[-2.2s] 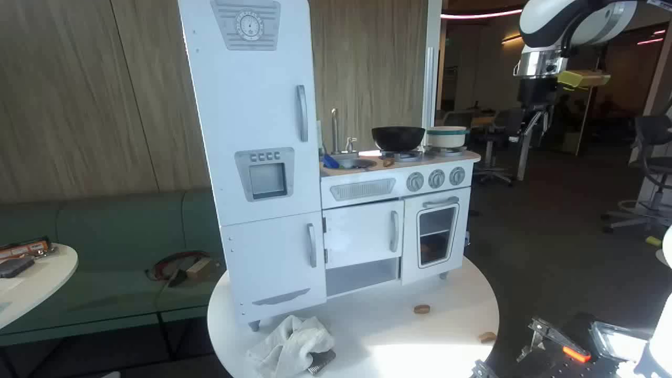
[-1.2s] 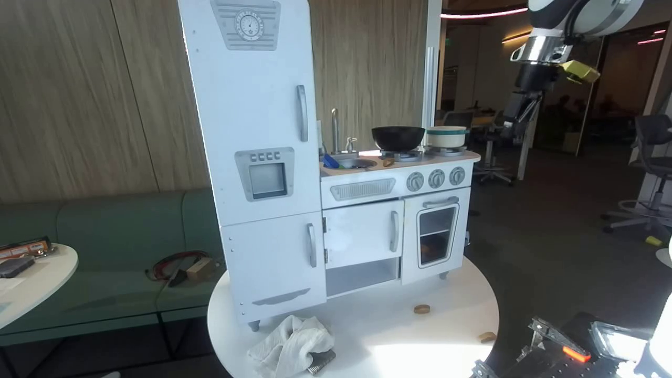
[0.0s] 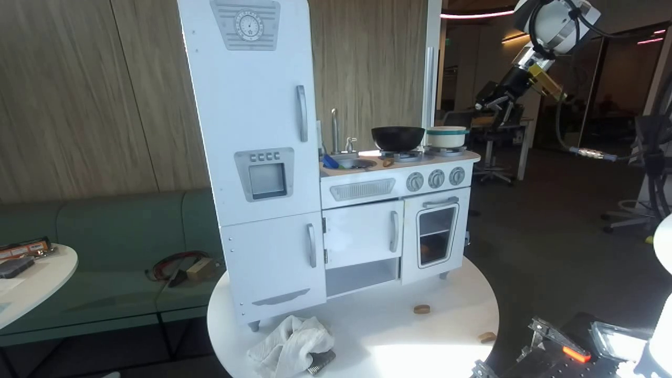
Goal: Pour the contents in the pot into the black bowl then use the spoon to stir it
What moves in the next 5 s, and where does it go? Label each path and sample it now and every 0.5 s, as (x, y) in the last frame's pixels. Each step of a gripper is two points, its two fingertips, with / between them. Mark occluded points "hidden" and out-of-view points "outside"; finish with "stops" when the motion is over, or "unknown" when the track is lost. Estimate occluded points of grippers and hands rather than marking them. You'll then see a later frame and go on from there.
white pot with teal stripe: (446, 138) (446, 138) (446, 138) (446, 138) (446, 135) (446, 131) (449, 128) (451, 124) (447, 117) (437, 108) (429, 104)
small brown toy food piece: hidden hidden hidden hidden hidden (446, 128) (447, 127) (449, 126) (444, 120) (435, 110) (427, 107)
gripper: (491, 131)/(474, 119) (481, 137)/(466, 122) (474, 143)/(459, 128) (473, 141)/(460, 127) (471, 142)/(458, 128) (465, 139)/(459, 132) (464, 137)/(461, 134) (467, 134)/(464, 131) (469, 121)/(466, 117) (454, 110)/(449, 106) (445, 106)/(440, 103)

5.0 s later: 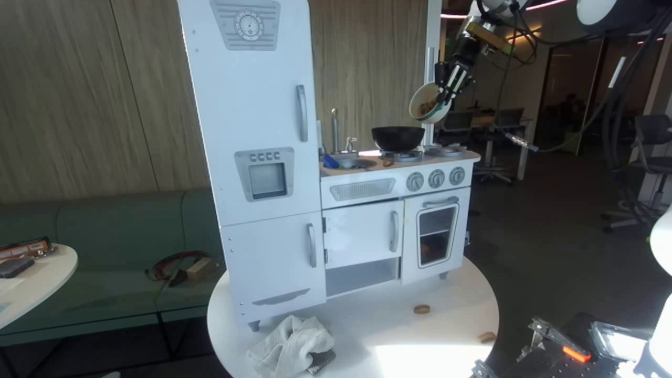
white pot with teal stripe: (429, 104) (420, 105) (407, 106) (400, 106) (400, 104) (401, 103) (414, 101) (423, 94) (432, 78) (444, 80) (452, 85)
small brown toy food piece: (427, 107) (417, 110) (406, 112) (401, 113) (400, 113) (399, 117) (398, 203) (411, 318) (418, 329) stops
gripper: (445, 106)/(440, 103) (435, 107)/(430, 106) (425, 109)/(419, 109) (420, 109)/(415, 110) (424, 109)/(419, 111) (422, 103)/(417, 106) (438, 104)/(433, 107) (439, 100)/(434, 102) (454, 81)/(449, 80) (472, 81)/(468, 78) (472, 90)/(467, 86)

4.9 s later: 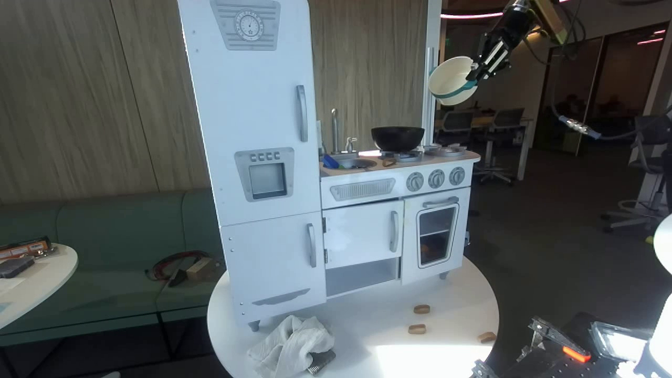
white pot with teal stripe: (453, 81) (452, 95) (456, 104) (454, 119) (449, 124) (445, 125) (443, 130) (441, 136) stops
gripper: (474, 86)/(470, 82) (469, 100)/(465, 96) (471, 107)/(467, 103) (470, 121)/(466, 117) (465, 126)/(461, 122) (461, 125)/(458, 120) (460, 130)/(456, 126) (462, 132)/(453, 120) (471, 125)/(453, 106) (470, 104)/(447, 92) (456, 104)/(435, 104)

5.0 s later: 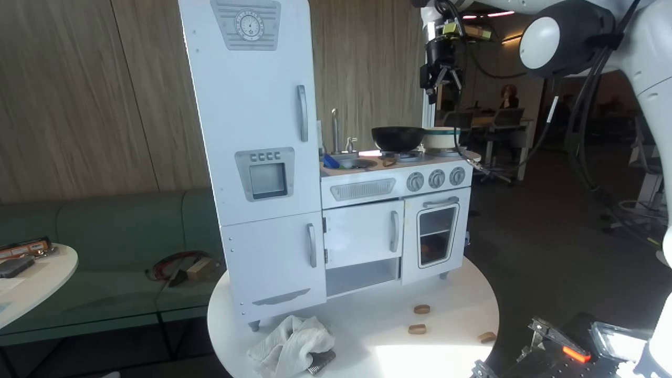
gripper: (456, 104)/(435, 104) (454, 109)/(434, 111) (438, 120)/(421, 123) (421, 130)/(410, 142) (417, 114)/(405, 130) (441, 141)/(443, 161) (443, 148)/(448, 169) (410, 148)/(419, 170) (367, 145)/(379, 168) (353, 143)/(366, 166) (357, 148)/(370, 170)

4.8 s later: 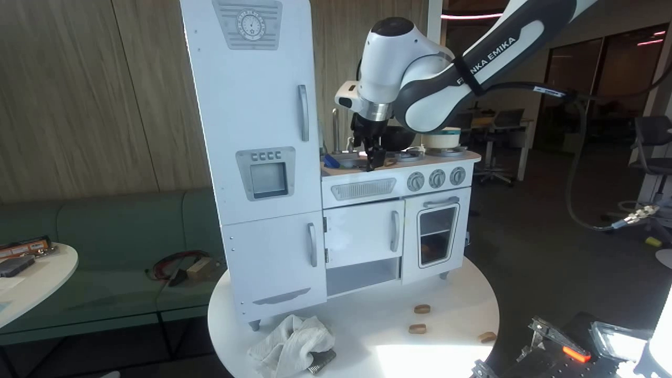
metal spoon: (357, 164) (357, 164) (358, 158) (359, 152) (363, 141) (375, 116) (386, 90) (399, 87) (395, 108) (397, 118) (398, 123)
gripper: (356, 146)/(369, 168) (359, 154)/(369, 171) (364, 164)/(367, 169) (361, 155)/(362, 157) (359, 125)/(360, 128) (356, 82)/(356, 85) (382, 56)/(381, 58) (402, 65)/(401, 67) (394, 90)/(393, 92) (397, 101)/(396, 103) (396, 111)/(395, 113)

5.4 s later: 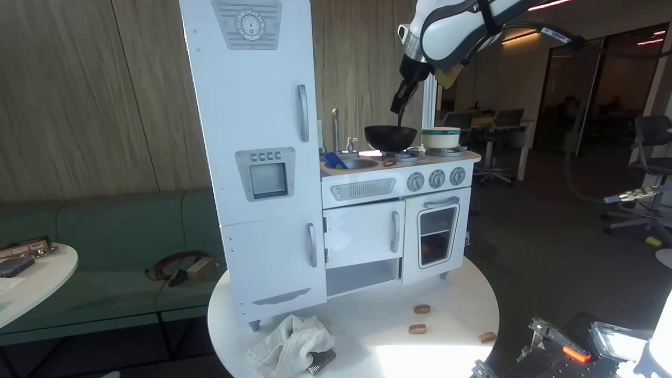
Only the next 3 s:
metal spoon: (399, 126) (410, 126) (414, 125) (410, 125) (406, 125) (403, 127) (370, 133)
gripper: (399, 111)/(398, 112) (410, 111)/(408, 112) (414, 110)/(413, 111) (409, 109)/(408, 110) (407, 106)/(406, 108) (404, 107)/(404, 109) (367, 116)/(367, 118)

